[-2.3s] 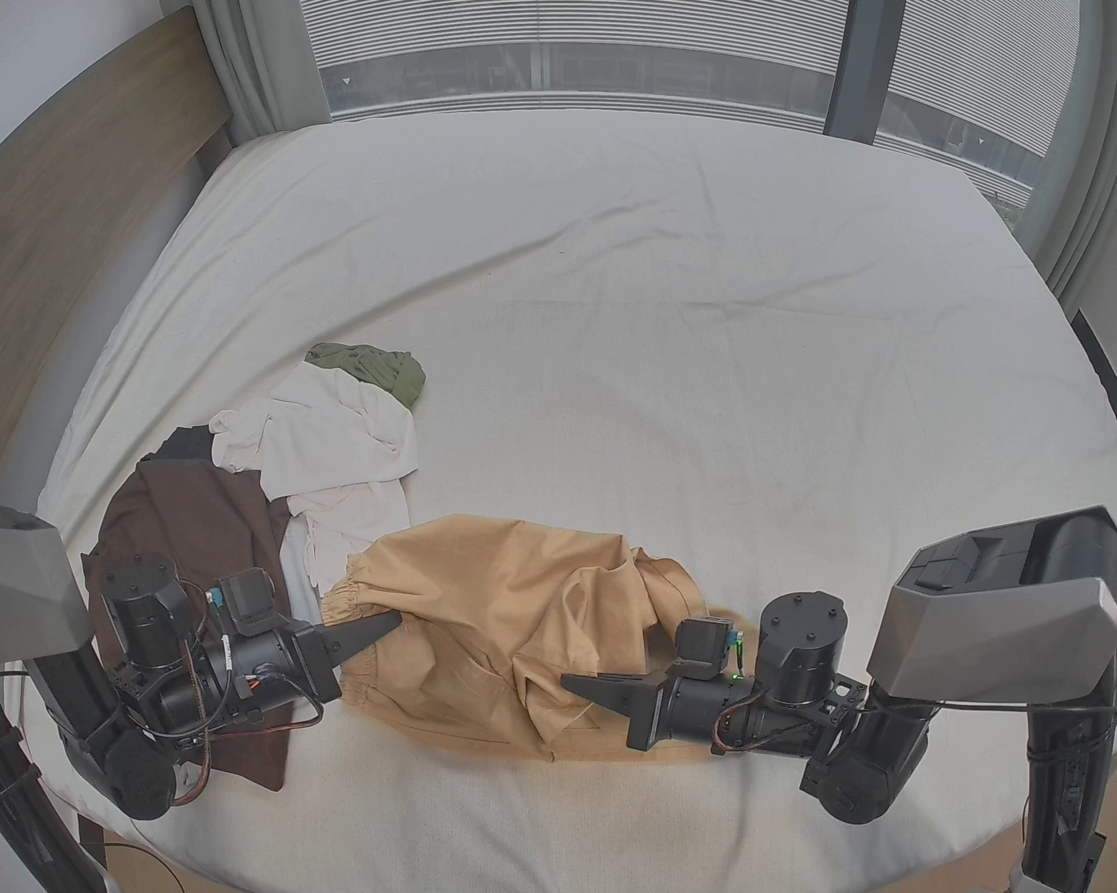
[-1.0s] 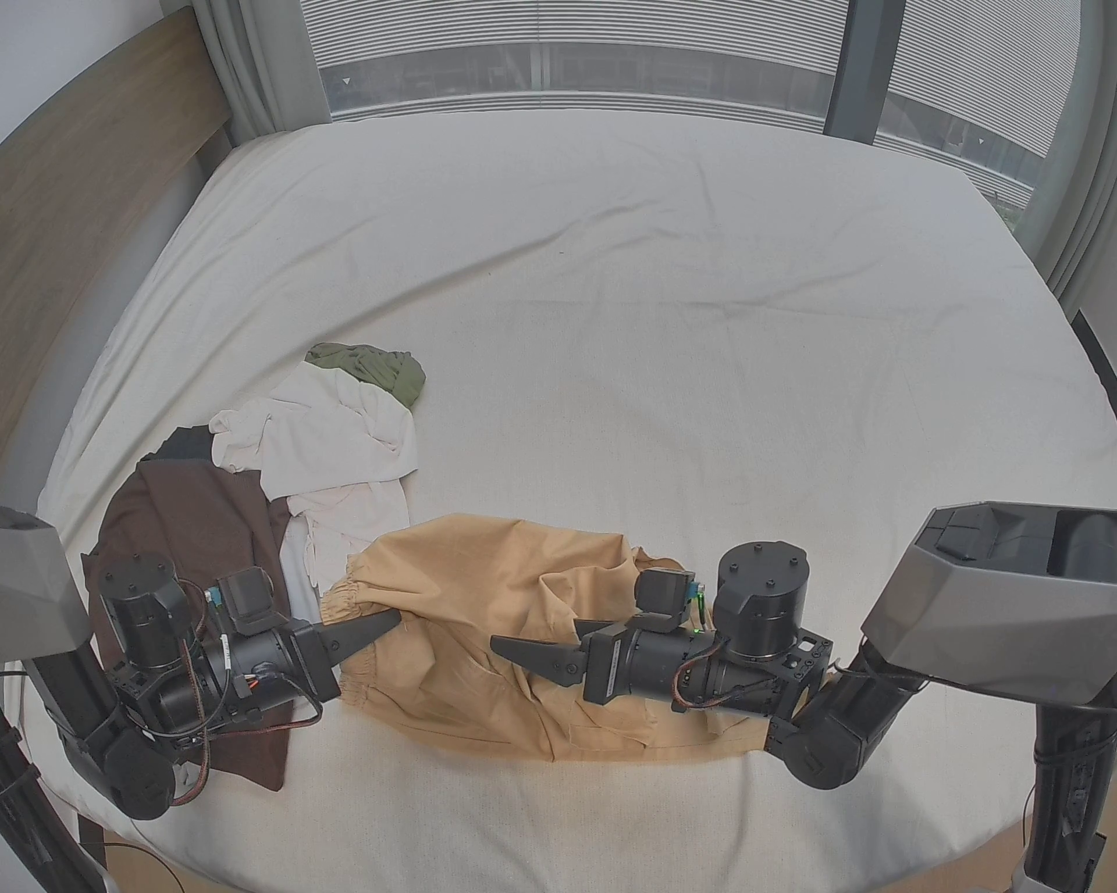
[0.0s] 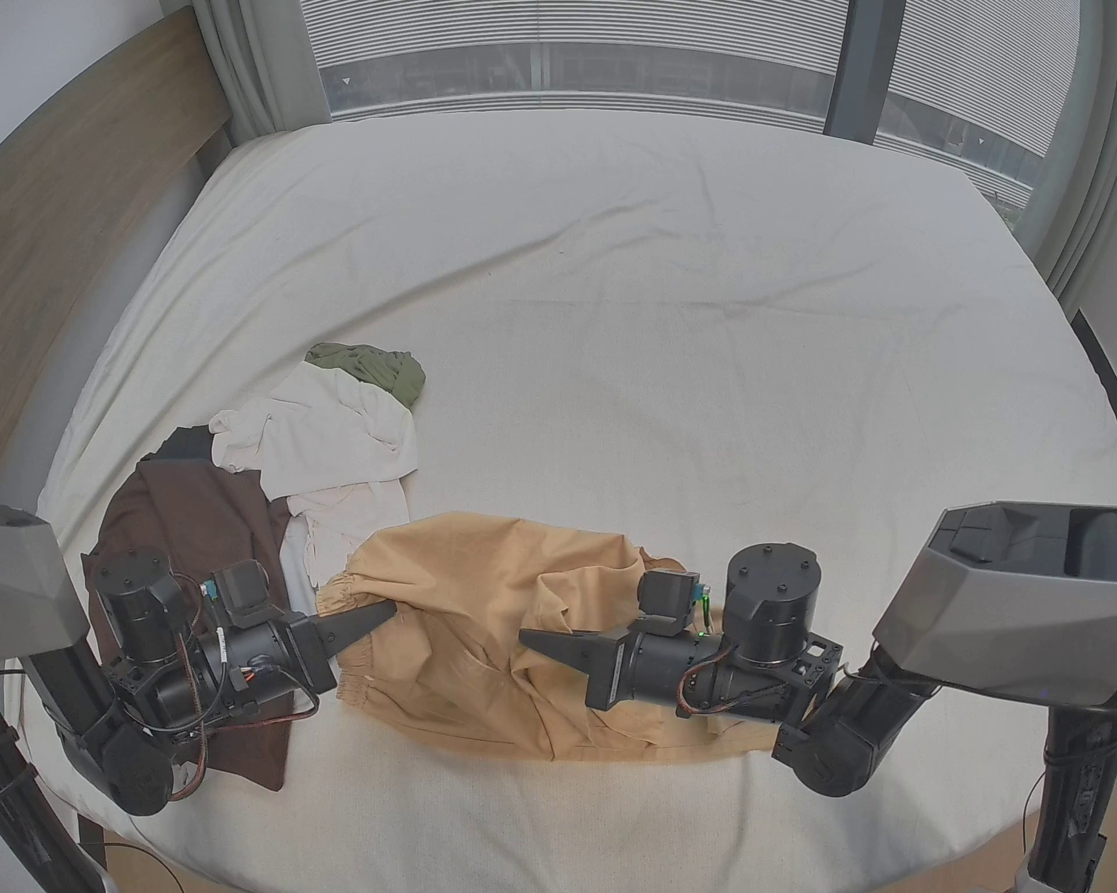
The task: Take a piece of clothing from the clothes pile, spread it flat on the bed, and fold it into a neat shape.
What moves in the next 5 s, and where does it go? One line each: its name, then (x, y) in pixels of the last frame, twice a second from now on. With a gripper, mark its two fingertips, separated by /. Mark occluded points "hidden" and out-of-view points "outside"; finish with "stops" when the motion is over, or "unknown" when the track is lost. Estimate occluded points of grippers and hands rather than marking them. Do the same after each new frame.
tan drawstring shorts: (548, 645) (543, 633) (548, 610) (564, 602) (564, 594) (564, 579) (568, 569) (569, 557) (572, 549) (577, 541) (582, 538)
robot's left gripper: (388, 603)/(392, 603) (368, 555)/(371, 556) (334, 492)/(336, 491) (341, 492)/(343, 491) (333, 481)/(335, 481) (314, 446)/(315, 446) (309, 443)/(310, 442) stops
robot's right gripper: (524, 628)/(527, 627) (594, 538)/(596, 537) (687, 469)/(689, 469) (745, 451)/(746, 452) (767, 442)/(768, 442) (803, 408)/(803, 409) (824, 396)/(824, 397) (846, 378)/(846, 380) (858, 368)/(858, 369) (879, 343)/(879, 345) (887, 343)/(886, 344)

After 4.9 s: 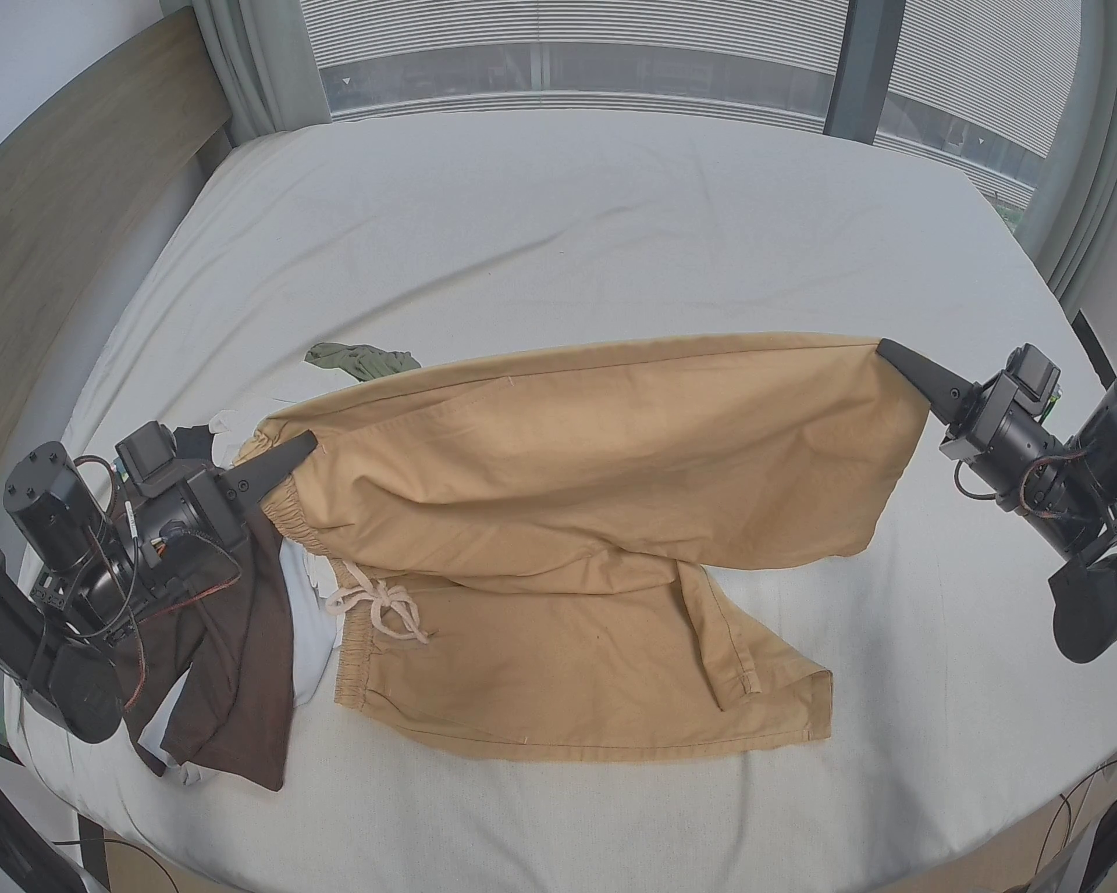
tan drawstring shorts: (583, 537) (581, 539) (581, 538) (579, 536) (577, 537) (575, 538) (572, 543) (568, 552) (563, 562) stops
robot's left gripper: (306, 438)/(308, 437) (306, 437)/(308, 437) (312, 431)/(314, 430) (317, 411)/(320, 410) (341, 396)/(344, 394) (355, 381)/(358, 379) (367, 382)/(370, 380) (371, 379)/(374, 377) (356, 403)/(402, 373) (341, 462)/(391, 438) (310, 544)/(358, 558)
robot's right gripper: (886, 342)/(886, 344) (892, 346)/(891, 348) (889, 353)/(888, 354) (873, 349)/(873, 350) (838, 364)/(838, 365) (815, 345)/(815, 347) (789, 351)/(790, 352) (785, 364)/(786, 365) (781, 373)/(797, 395) (789, 441)/(813, 452) (772, 533)/(805, 514)

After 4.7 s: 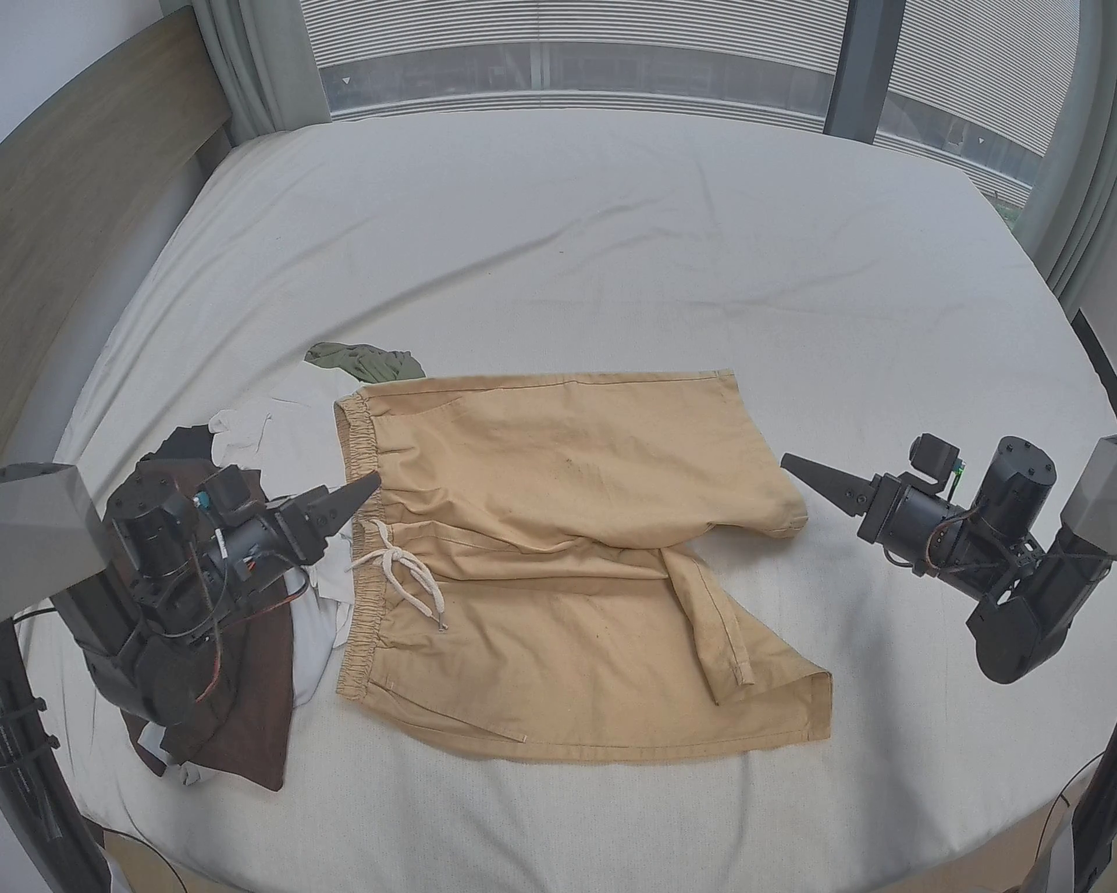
robot's left gripper: (320, 493)/(370, 486) (310, 574)/(357, 595) (316, 599)/(365, 631) (329, 605)/(378, 634) (330, 603)/(379, 633) (331, 605)/(380, 635) (331, 605)/(380, 635) (333, 608)/(382, 638) stops
robot's right gripper: (785, 462)/(810, 467) (767, 554)/(801, 533) (736, 605)/(772, 580) (723, 650)/(761, 625) (710, 685)/(749, 658) (716, 675)/(740, 660) (750, 635)/(753, 634) (792, 567)/(794, 567) (803, 545)/(806, 544) (803, 534)/(806, 534) (790, 530)/(823, 523)

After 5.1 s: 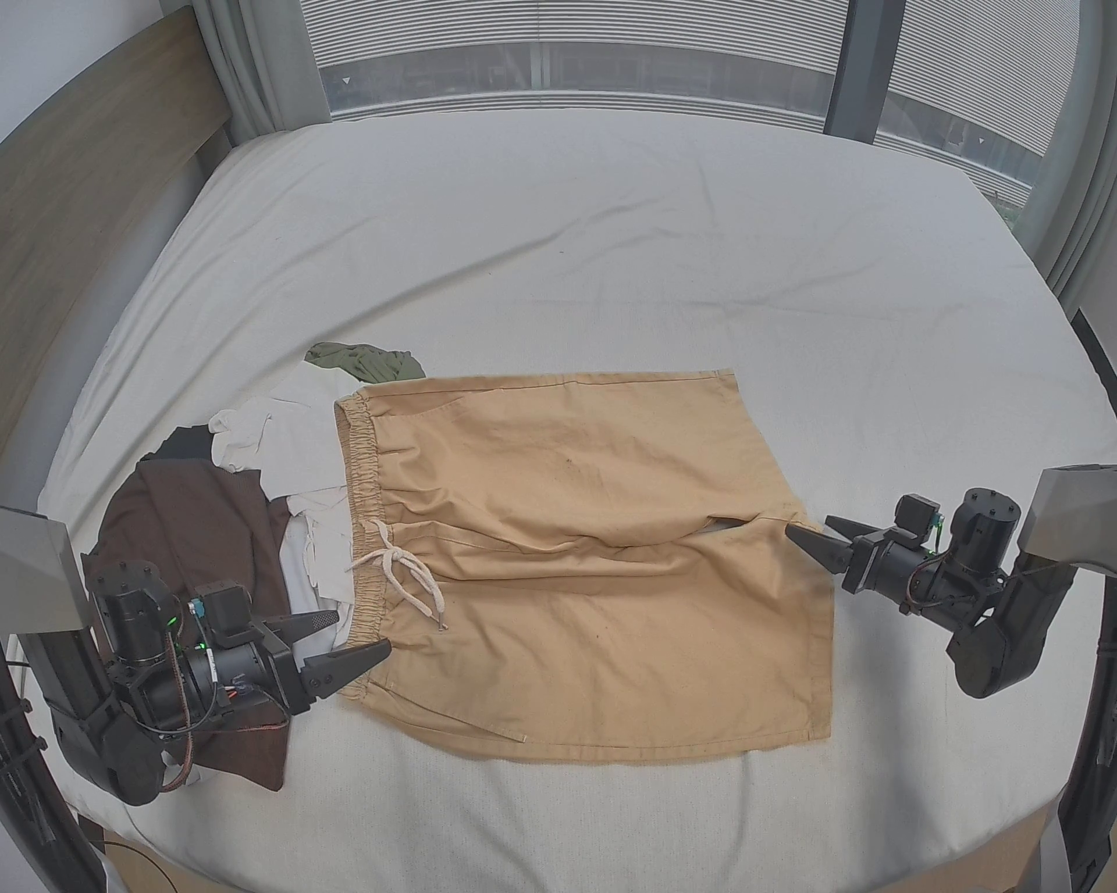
robot's left gripper: (336, 614)/(386, 646) (336, 621)/(386, 654) (335, 626)/(385, 659) (336, 631)/(386, 664) (339, 642)/(389, 674) (331, 664)/(380, 688) (335, 683)/(384, 703) (343, 681)/(390, 699) (363, 688)/(366, 690) stops
robot's right gripper: (793, 521)/(834, 513) (793, 507)/(835, 496) (753, 568)/(796, 552) (760, 561)/(803, 548) (776, 527)/(818, 513) (774, 526)/(817, 510) (773, 525)/(815, 510) (773, 524)/(816, 509) (773, 536)/(816, 519) (778, 612)/(824, 586) (788, 667)/(835, 638)

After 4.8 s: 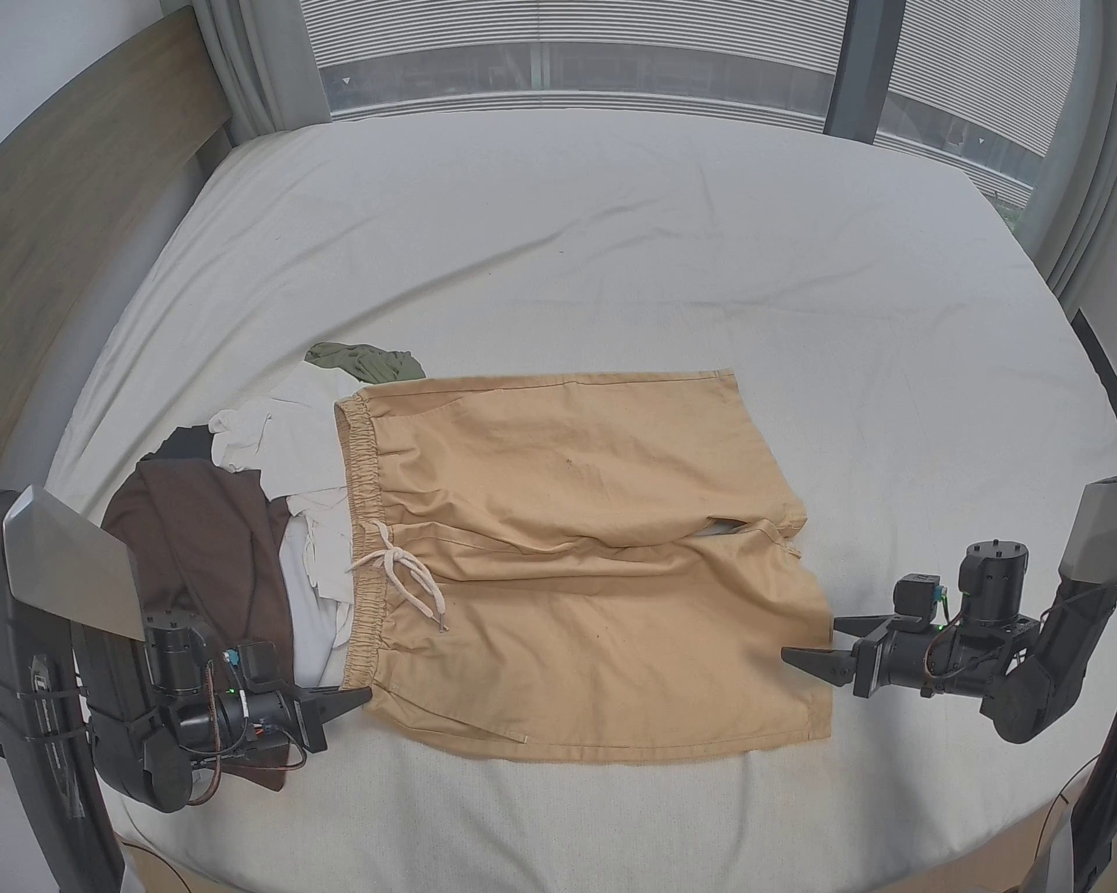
tan drawstring shorts: (576, 565) (576, 565) (576, 565) (576, 565) (576, 565) (576, 566) (576, 577) (577, 590) (577, 598) (574, 581) (571, 548)
robot's left gripper: (366, 691)/(369, 693) (366, 694)/(370, 695) (369, 697)/(373, 698) (369, 696)/(373, 698) (369, 695)/(372, 697) (368, 696)/(372, 698) (360, 723)/(364, 724) (351, 747)/(355, 749) (348, 761)/(352, 764) (354, 700)/(358, 702) (359, 614)/(362, 616)
robot's right gripper: (785, 651)/(832, 623) (789, 704)/(836, 676) (789, 741)/(836, 715) (783, 736)/(831, 710) (801, 731)/(809, 727) (803, 729)/(806, 728) (805, 752)/(807, 750) (817, 764)/(820, 762) (817, 763)/(820, 760) (818, 689)/(820, 687) (831, 579)/(833, 578)

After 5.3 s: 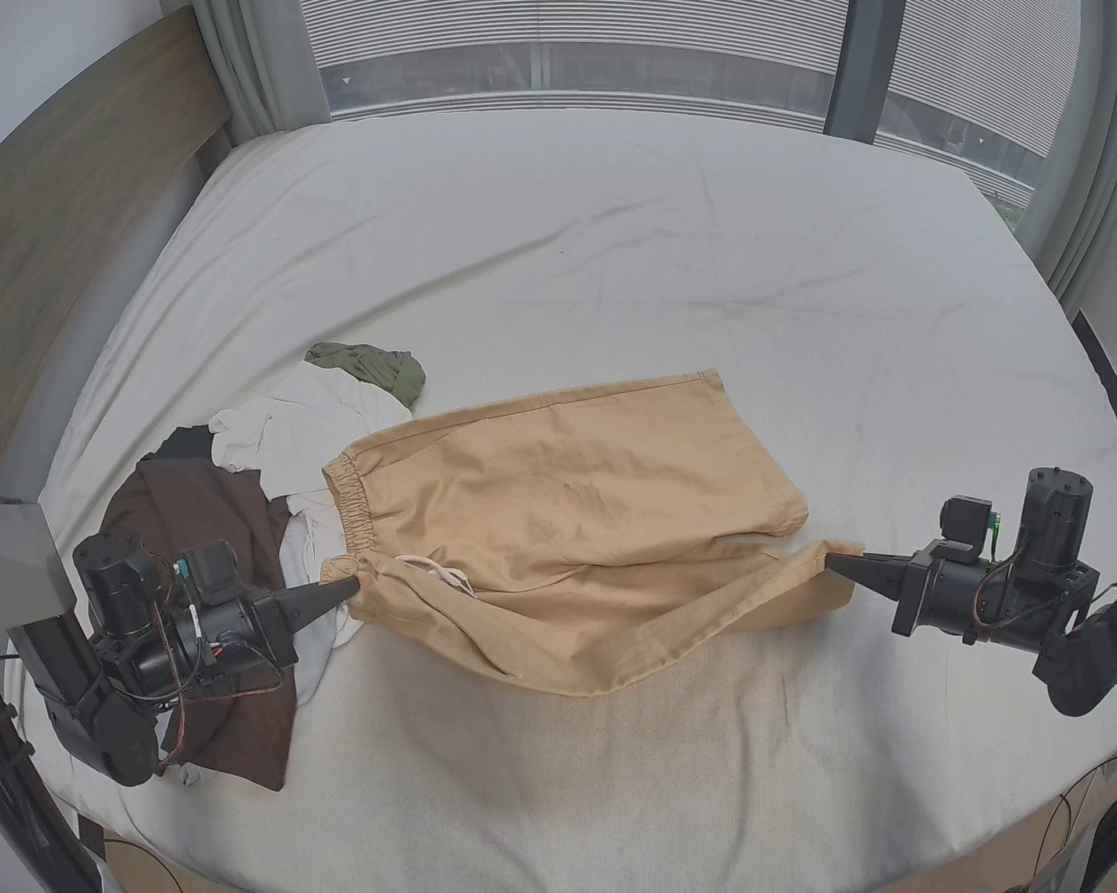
tan drawstring shorts: (569, 528) (583, 515) (585, 506) (597, 492) (596, 479) (591, 475) (586, 476) (581, 478) (571, 482) (561, 486) (560, 487)
robot's left gripper: (349, 577)/(352, 577) (345, 532)/(348, 532) (337, 502)/(340, 501) (329, 493)/(333, 492) (328, 487)/(331, 485) (323, 470)/(326, 468) (327, 465)/(331, 463) (330, 466)/(334, 463) (317, 468)/(341, 453) (293, 457)/(341, 424) (289, 439)/(336, 405)
robot's right gripper: (830, 554)/(832, 552) (825, 500)/(827, 499) (806, 445)/(809, 445) (794, 387)/(796, 387) (779, 359)/(782, 359) (767, 328)/(770, 329) (752, 340)/(755, 341) (747, 350)/(750, 350) (740, 348)/(748, 348) (718, 330)/(768, 337) (737, 360)/(784, 375)

